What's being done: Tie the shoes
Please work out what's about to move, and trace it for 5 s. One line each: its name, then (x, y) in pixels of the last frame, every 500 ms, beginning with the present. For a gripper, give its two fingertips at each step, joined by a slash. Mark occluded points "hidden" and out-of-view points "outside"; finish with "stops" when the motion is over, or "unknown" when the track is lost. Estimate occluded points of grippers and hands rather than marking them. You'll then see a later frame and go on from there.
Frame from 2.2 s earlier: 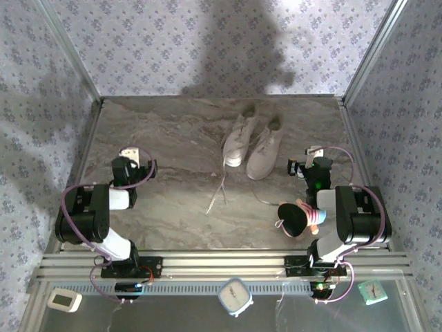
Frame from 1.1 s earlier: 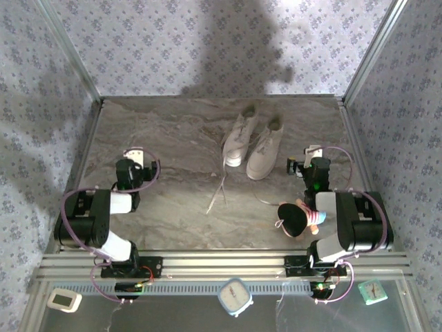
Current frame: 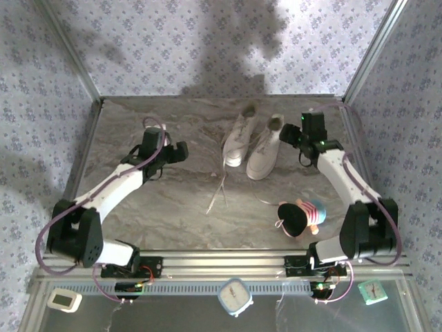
white sneaker: (239, 137) (239, 137) (239, 137) (239, 135) (237, 125) (235, 115) (242, 117) (254, 111) (261, 107) (269, 101) (278, 97)
white shoelace: (224, 170) (224, 170) (224, 170) (224, 167) (224, 152) (224, 137) (236, 142) (254, 153) (256, 149) (259, 148) (265, 144)
robot's left gripper: (159, 152)/(182, 148) (186, 147)/(206, 146) (164, 156)/(186, 151) (162, 159)/(184, 153) (167, 158)/(188, 154) (179, 148)/(198, 151) (207, 156)/(221, 176) (229, 156)/(239, 180) (245, 162)/(254, 185) (250, 172)/(254, 180) (251, 172)/(257, 184)
robot's right gripper: (286, 132)/(303, 140) (257, 117)/(270, 119) (253, 112)/(263, 114) (252, 115)/(260, 117) (250, 111)/(251, 111) (238, 80)/(239, 80) (253, 81)/(255, 80) (270, 78)/(271, 78) (283, 77)/(284, 77) (297, 73)/(298, 73) (310, 71)/(311, 71)

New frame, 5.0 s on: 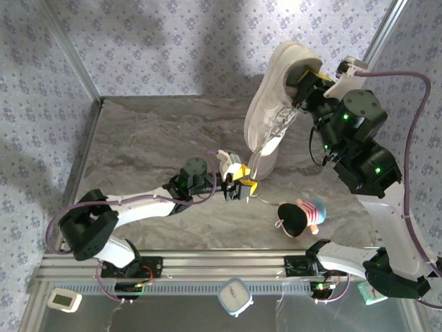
white sneaker: (278, 97) (281, 101) (271, 125) (230, 176) (212, 185) (207, 185) stops
white shoelace: (265, 144) (265, 146) (251, 164) (220, 185) (205, 192) (201, 191) (207, 186) (217, 182) (219, 185) (217, 181) (216, 181)
robot's left gripper: (251, 172)/(257, 184) (258, 179)/(258, 179) (224, 186)/(224, 186) (207, 188)/(207, 188) (193, 200)/(193, 200) (193, 200)/(193, 200) (205, 188)/(205, 188) (237, 184)/(237, 184) (236, 179)/(236, 179) (230, 172)/(230, 172) (229, 172)/(229, 172)
robot's right gripper: (310, 71)/(311, 71) (315, 73)/(317, 73) (292, 92)/(294, 92) (241, 144)/(242, 145) (219, 156)/(220, 157) (207, 146)/(220, 148) (248, 150)/(260, 151) (279, 157)/(292, 160) (251, 188)/(263, 184) (229, 193)/(235, 186) (224, 189)/(228, 182)

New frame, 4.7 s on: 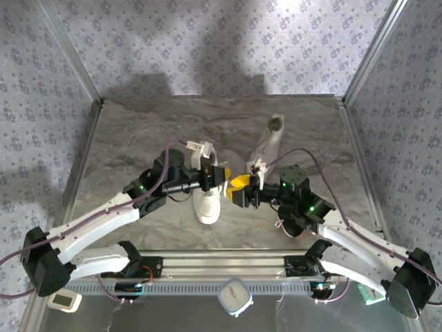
white shoelace: (216, 181) (216, 181) (217, 182) (219, 181) (221, 181) (213, 180) (209, 179) (198, 175) (191, 172) stops
robot's left gripper: (230, 172)/(230, 172) (228, 172)/(229, 172) (227, 173)/(227, 173) (225, 174)/(227, 174) (224, 175)/(224, 175) (189, 169)/(189, 169) (174, 160)/(174, 160) (173, 152)/(173, 152) (163, 158)/(163, 158) (167, 169)/(167, 169) (170, 172)/(170, 172)
robot's right gripper: (226, 191)/(232, 183) (222, 188)/(226, 181) (222, 183)/(222, 183) (228, 178)/(228, 178) (238, 169)/(238, 169) (261, 160)/(261, 160) (247, 170)/(247, 170) (196, 183)/(196, 183) (182, 181)/(182, 181) (188, 131)/(188, 131) (167, 128)/(167, 127)

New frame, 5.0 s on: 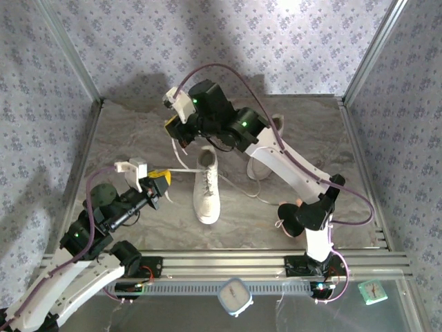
white shoelace: (191, 171) (194, 176) (196, 180) (198, 178) (199, 178) (199, 176) (199, 176) (200, 178) (201, 181) (201, 181) (203, 178)
robot's left gripper: (170, 172)/(170, 172) (169, 172)/(169, 172) (187, 173)/(187, 173) (186, 168)/(186, 168) (190, 161)/(190, 161) (192, 149)/(192, 149) (192, 151)/(192, 151) (191, 154)/(191, 154) (192, 157)/(192, 157) (194, 161)/(194, 161) (196, 164)/(196, 164)
robot's right gripper: (167, 127)/(167, 127) (179, 153)/(180, 153) (193, 155)/(193, 155) (198, 164)/(198, 164) (199, 168)/(199, 168) (199, 170)/(200, 170) (199, 169)/(199, 169) (199, 169)/(199, 169) (196, 167)/(197, 167) (194, 164)/(194, 163) (191, 155)/(192, 154)

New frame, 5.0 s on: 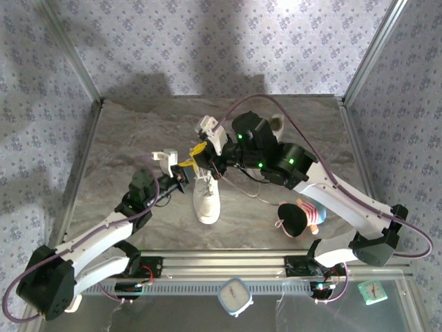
white shoelace: (203, 178) (203, 178) (203, 178) (203, 178) (204, 176) (210, 172) (213, 171) (217, 172) (220, 172) (214, 172) (205, 175)
robot's left gripper: (196, 164)/(197, 164) (197, 162)/(197, 162) (197, 161)/(198, 161) (200, 163)/(200, 163) (203, 160)/(203, 160) (205, 161)/(205, 161) (205, 156)/(205, 156) (212, 166)/(212, 166) (217, 167)/(217, 167) (205, 151)/(205, 151) (199, 150)/(199, 150)
robot's right gripper: (191, 155)/(192, 154) (193, 152)/(193, 152) (188, 156)/(188, 156) (193, 155)/(193, 155) (197, 151)/(197, 151) (221, 138)/(221, 138) (225, 138)/(226, 138) (233, 139)/(233, 139) (242, 141)/(242, 141) (222, 147)/(222, 147) (200, 157)/(200, 157)

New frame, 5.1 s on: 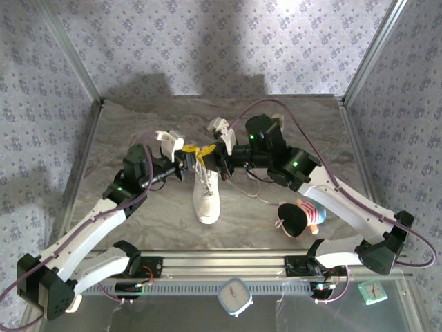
white shoelace: (204, 176) (195, 179) (191, 176) (191, 174) (193, 184) (192, 187) (195, 184) (196, 182) (196, 184) (200, 187) (200, 189)
robot's left gripper: (198, 149)/(198, 149) (175, 170)/(175, 170) (173, 175)/(173, 175) (173, 176)/(173, 176) (171, 174)/(172, 175) (176, 173)/(176, 173) (178, 166)/(178, 166) (181, 160)/(181, 160) (184, 159)/(184, 159) (191, 162)/(191, 162) (196, 165)/(196, 165)
robot's right gripper: (198, 157)/(199, 157) (187, 147)/(187, 147) (170, 131)/(170, 131) (162, 128)/(162, 128) (184, 162)/(184, 162) (190, 185)/(190, 185) (196, 194)/(196, 193) (199, 188)/(210, 174) (195, 181)/(201, 168) (188, 172)/(190, 160) (192, 175)/(192, 169)

